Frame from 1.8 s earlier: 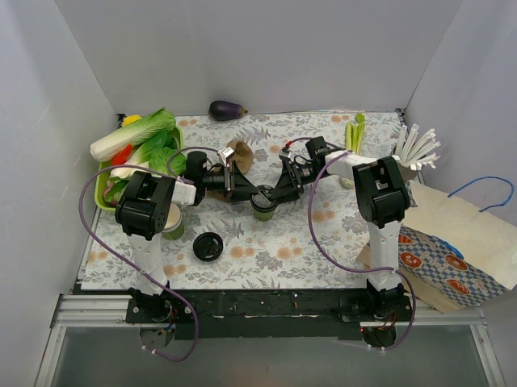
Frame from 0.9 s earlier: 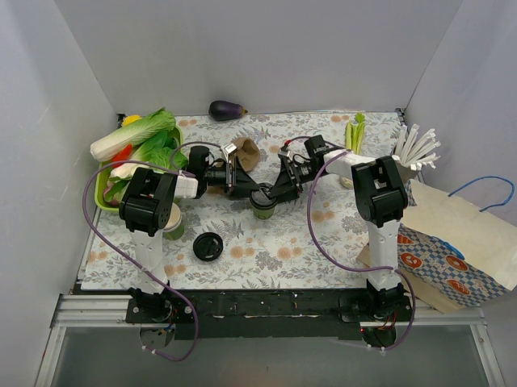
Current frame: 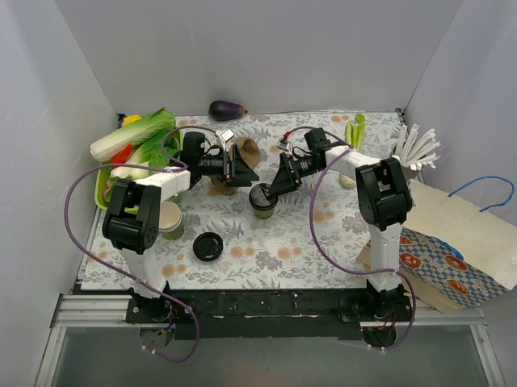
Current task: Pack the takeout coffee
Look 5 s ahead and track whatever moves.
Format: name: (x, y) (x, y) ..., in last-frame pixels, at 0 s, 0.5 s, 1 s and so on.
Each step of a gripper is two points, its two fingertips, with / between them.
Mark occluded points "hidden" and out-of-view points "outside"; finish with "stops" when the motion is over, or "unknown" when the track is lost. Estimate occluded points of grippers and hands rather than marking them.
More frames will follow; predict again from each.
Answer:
brown pulp cup carrier: (236, 165) (236, 164) (237, 164) (238, 162) (238, 161) (238, 160) (238, 160) (238, 160) (238, 160) (240, 154) (237, 150)
brown pulp cup carrier: (236, 168) (236, 166) (237, 166) (238, 164) (238, 163) (238, 163) (238, 162) (238, 162) (238, 162) (240, 156) (237, 152)
robot's left gripper: (252, 185)/(259, 178) (248, 205)/(257, 195) (249, 208)/(257, 199) (251, 208)/(257, 200) (252, 208)/(257, 202) (253, 207)/(257, 201) (253, 201)/(259, 193) (251, 212)/(259, 203) (254, 218)/(259, 208) (257, 217)/(260, 205) (257, 216)/(260, 202)

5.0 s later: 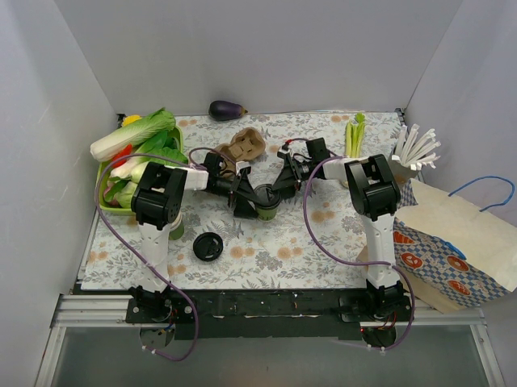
green coffee cup with black lid: (267, 202) (267, 200) (267, 197) (269, 194) (275, 188) (280, 183) (282, 177) (281, 165) (282, 156) stops
brown pulp cup carrier: (238, 150) (235, 148) (232, 146) (230, 144) (231, 142) stops
brown pulp cup carrier: (238, 152) (235, 150) (232, 148) (230, 146) (231, 144) stops
robot's left gripper: (257, 216)/(260, 202) (255, 208)/(262, 198) (244, 192)/(253, 187) (256, 212)/(257, 211) (266, 207)/(267, 205) (271, 199)/(275, 193) (233, 188)/(242, 184) (221, 176)/(235, 175) (216, 149)/(231, 153) (218, 145)/(231, 151) (226, 153)/(233, 156)
robot's right gripper: (270, 189)/(270, 198) (269, 185)/(270, 190) (280, 181)/(287, 169) (293, 196)/(303, 181) (299, 195)/(310, 179) (301, 207)/(314, 193) (281, 205)/(297, 198) (273, 183)/(291, 178) (280, 174)/(298, 169) (291, 185)/(309, 179) (299, 196)/(319, 188)

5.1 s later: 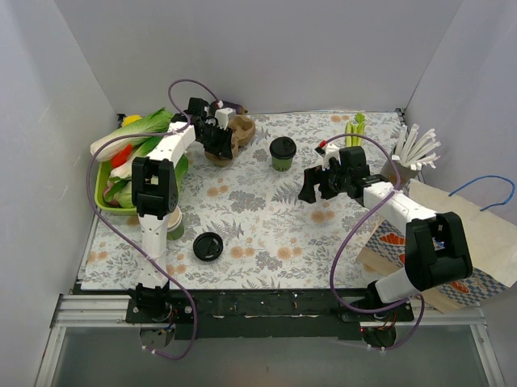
brown pulp cup carrier: (231, 139) (225, 154) (218, 175) (220, 185) (220, 185) (220, 185) (220, 185) (220, 185) (220, 185) (210, 178) (203, 162)
brown pulp cup carrier: (231, 141) (226, 156) (218, 178) (220, 187) (220, 187) (220, 187) (220, 187) (220, 187) (220, 187) (212, 181) (214, 177)
robot's left gripper: (227, 156)/(232, 158) (221, 164)/(225, 166) (208, 190)/(224, 194) (213, 171)/(225, 176) (216, 173)/(226, 176) (219, 174)/(228, 178) (219, 178)/(227, 182) (219, 178)/(227, 182) (220, 179)/(226, 182) (207, 171)/(214, 174) (203, 154)/(210, 157)
robot's right gripper: (300, 196)/(319, 188) (302, 199)/(321, 192) (304, 203)/(323, 197) (304, 203)/(324, 196) (308, 202)/(327, 195) (309, 202)/(329, 195) (310, 202)/(330, 196) stops

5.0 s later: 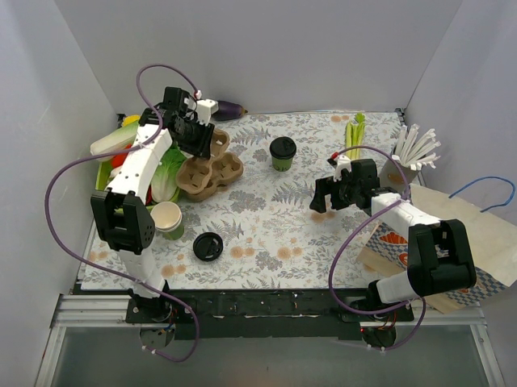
brown pulp cup carrier: (203, 161) (226, 169) (236, 194) (239, 210) (241, 212) stops
blue checkered paper bag: (446, 245) (446, 245) (446, 245) (446, 245) (446, 245) (444, 246) (437, 247) (418, 240) (376, 218) (360, 204) (364, 206)
robot's left gripper: (203, 154)/(210, 157) (227, 160)/(233, 163) (245, 204)/(249, 209) (238, 197)/(250, 207) (252, 173)/(266, 186) (259, 172)/(271, 186) (256, 180)/(269, 193) (254, 179)/(266, 192) (252, 179)/(265, 192) stops
robot's right gripper: (311, 205)/(331, 199) (314, 205)/(334, 199) (316, 196)/(334, 187) (318, 174)/(335, 158) (382, 162)/(411, 143) (423, 201)/(453, 184) (420, 198)/(433, 185) (376, 192)/(376, 192) (341, 168)/(341, 168) (331, 156)/(331, 156) (340, 135)/(357, 120)

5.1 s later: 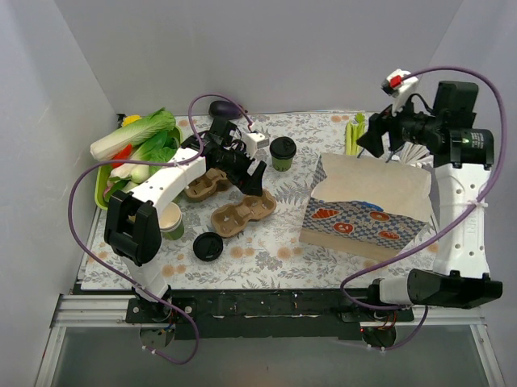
brown pulp cup carrier: (243, 213) (243, 213) (243, 213) (243, 213) (243, 213) (243, 213) (243, 213) (242, 215) (243, 167) (255, 102) (281, 105)
blue checkered paper bag: (365, 206) (365, 206) (364, 207) (360, 206) (351, 201) (345, 198) (344, 198) (345, 198) (337, 201) (321, 205) (306, 202)
robot's left gripper: (249, 181)/(263, 194) (251, 182)/(264, 195) (249, 184)/(262, 198) (237, 200)/(249, 214) (237, 206)/(245, 218) (239, 207)/(245, 216) (242, 209)/(247, 217) (242, 211)/(246, 216) (236, 182)/(242, 186) (250, 89)/(256, 97) (275, 103)/(279, 112)
robot's right gripper: (357, 140)/(376, 124) (385, 163)/(405, 150) (382, 168)/(389, 161) (379, 172)/(379, 172) (375, 178)/(375, 178) (376, 175)/(376, 175) (376, 174)/(376, 174) (376, 175)/(376, 175) (373, 175)/(373, 175) (344, 180)/(344, 180) (326, 168)/(326, 168)

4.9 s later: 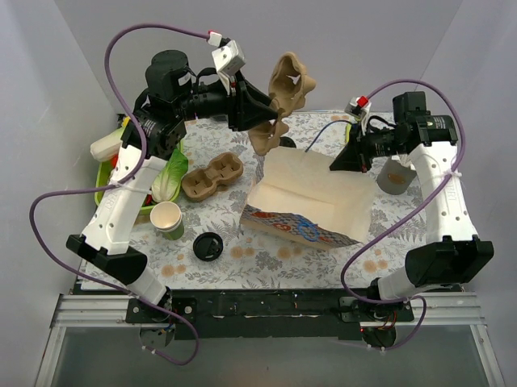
brown pulp cup carrier: (280, 103) (286, 119) (295, 142) (299, 171) (296, 184) (293, 197) (290, 204) (288, 208) (287, 214) stops
blue checkered paper bag: (309, 200) (295, 214) (296, 214) (296, 214) (296, 214) (296, 214) (295, 214) stops
robot's left gripper: (273, 103)/(277, 111) (282, 118)/(285, 127) (291, 144)/(293, 153) (297, 169)/(297, 178) (299, 180)/(299, 187) (295, 193)/(293, 202) (289, 200)/(287, 208) (287, 205)/(285, 213) (285, 210)/(284, 218) (282, 215)/(281, 223) (282, 215)/(281, 223)
robot's right gripper: (330, 167)/(330, 167) (320, 173)/(329, 158) (363, 132)/(389, 116) (390, 120)/(427, 110) (386, 129)/(421, 121) (381, 133)/(414, 126) (375, 141)/(405, 136) (373, 145)/(401, 140) (370, 150)/(398, 146) (370, 153)/(398, 148) (369, 155)/(397, 150)

